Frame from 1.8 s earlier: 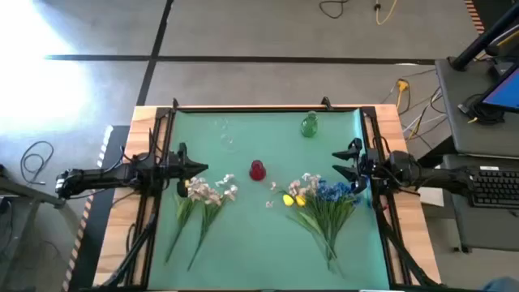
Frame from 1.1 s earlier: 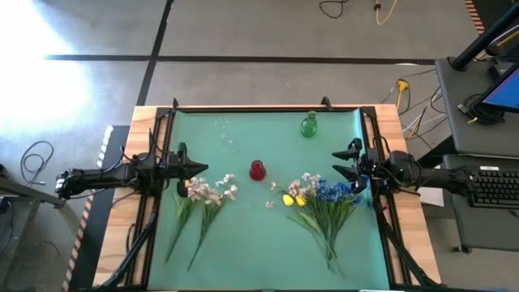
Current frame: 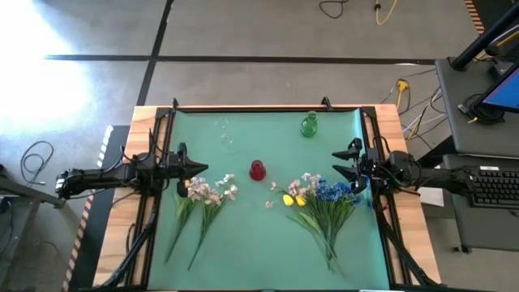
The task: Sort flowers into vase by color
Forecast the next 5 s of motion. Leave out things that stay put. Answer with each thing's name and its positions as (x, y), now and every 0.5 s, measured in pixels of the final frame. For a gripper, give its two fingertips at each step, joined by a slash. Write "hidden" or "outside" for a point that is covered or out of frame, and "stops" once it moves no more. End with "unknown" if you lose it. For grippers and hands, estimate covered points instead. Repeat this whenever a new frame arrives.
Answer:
robot's left gripper: (208, 168)/(208, 168) (208, 168)/(208, 168) (208, 168)/(208, 168) (208, 168)/(208, 168) (208, 168)/(208, 168) (208, 168)/(208, 168) (199, 157)/(199, 157) (215, 173)/(215, 173) (209, 205)/(209, 205) (213, 217)/(213, 217) (203, 218)/(212, 225)

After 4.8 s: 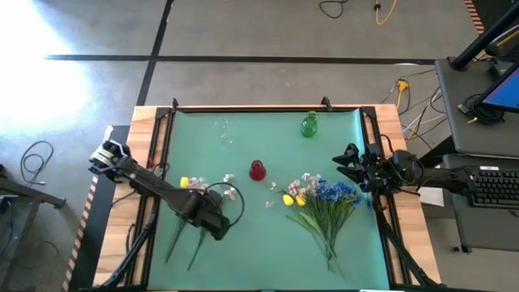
pale pink flower sprig: (214, 211) (214, 211) (215, 212) (215, 213) (217, 206) (220, 199) (238, 172) (254, 143) (246, 129) (256, 133) (260, 137)
robot's left gripper: (207, 218)/(212, 221) (202, 216)/(213, 225) (205, 215)/(214, 222) (210, 217)/(211, 218) (208, 217)/(208, 217) (212, 209)/(212, 209) (240, 185)/(240, 185) (256, 153)/(256, 153) (251, 138)/(251, 138) (259, 145)/(259, 145) (258, 147)/(260, 151)

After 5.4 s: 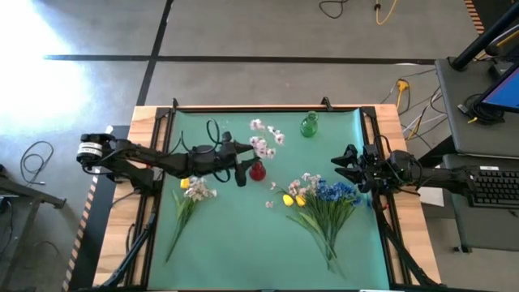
pale pink flower sprig: (265, 144) (273, 143) (280, 142) (286, 141) stops
robot's left gripper: (256, 148)/(260, 159) (243, 153)/(248, 167) (227, 173)/(233, 185) (228, 173)/(234, 186) (222, 173)/(228, 186) (216, 173)/(222, 186) stops
robot's right gripper: (332, 170)/(329, 163) (332, 170)/(329, 163) (330, 184)/(327, 182) (330, 182)/(336, 179) (327, 207)/(336, 205) (348, 225)/(358, 224) (342, 224)/(352, 223) (334, 226)/(349, 224) (338, 230)/(353, 227) (338, 229)/(353, 226) (345, 231)/(353, 229)

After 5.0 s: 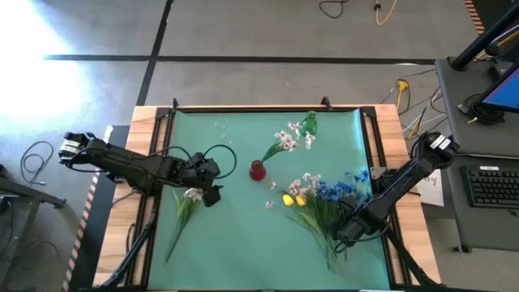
blue flower sprig: (345, 205) (343, 192) (341, 178) (338, 163) (347, 141) (359, 127) (364, 116) (366, 101) (346, 94) (334, 85) (335, 70)
blue flower sprig: (331, 210) (331, 205) (331, 199) (332, 197) (334, 194) stops
robot's left gripper: (217, 173)/(222, 186) (217, 171)/(223, 185) (217, 171)/(223, 185) (220, 174)/(226, 188) (219, 188)/(224, 201) (224, 180)/(230, 193) (224, 160)/(233, 174) (224, 154)/(233, 168) (224, 152)/(233, 166) (225, 156)/(233, 171) (227, 157)/(235, 172)
robot's right gripper: (345, 231)/(353, 229) (351, 226)/(351, 226) (350, 206)/(350, 206) (342, 197)/(342, 197) (337, 172)/(337, 172) (339, 163)/(339, 163) (340, 150)/(340, 150) (344, 124)/(344, 124) (328, 126)/(328, 126) (301, 128)/(301, 128) (308, 96)/(308, 96)

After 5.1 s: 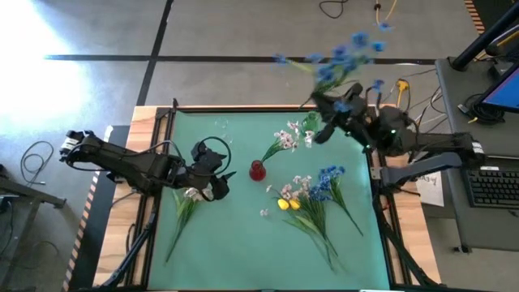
blue flower sprig: (336, 67) (358, 70) (345, 74) (337, 77) (333, 79) (328, 90) (325, 99) stops
robot's left gripper: (227, 157)/(235, 171) (229, 159)/(237, 173) (229, 159)/(237, 173) (229, 159)/(237, 172) (229, 159)/(237, 172) (229, 159)/(237, 172) (229, 159)/(237, 172) (230, 165)/(238, 178) (215, 181)/(224, 192) (209, 193)/(218, 204) (204, 207)/(213, 217)
robot's right gripper: (314, 92)/(314, 92) (335, 88)/(335, 88) (327, 93)/(327, 93) (324, 96)/(324, 96) (320, 98)/(320, 98) (317, 101)/(320, 100) (314, 111)/(325, 107) (316, 124)/(328, 118) (317, 138)/(328, 133) (312, 159)/(321, 152) (312, 184)/(319, 176)

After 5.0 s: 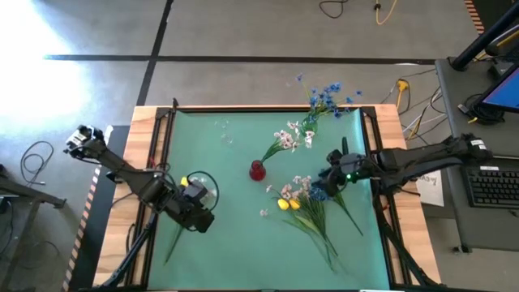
robot's left gripper: (204, 207)/(213, 217) (190, 218)/(202, 228) (186, 218)/(199, 226) (180, 213)/(194, 220) (182, 212)/(195, 219) (182, 212)/(195, 219) (185, 212)/(197, 218) (188, 214)/(201, 221) (190, 214)/(202, 221) (190, 213)/(202, 220) (196, 217)/(201, 219)
robot's right gripper: (312, 184)/(319, 176) (318, 203)/(322, 194) stops

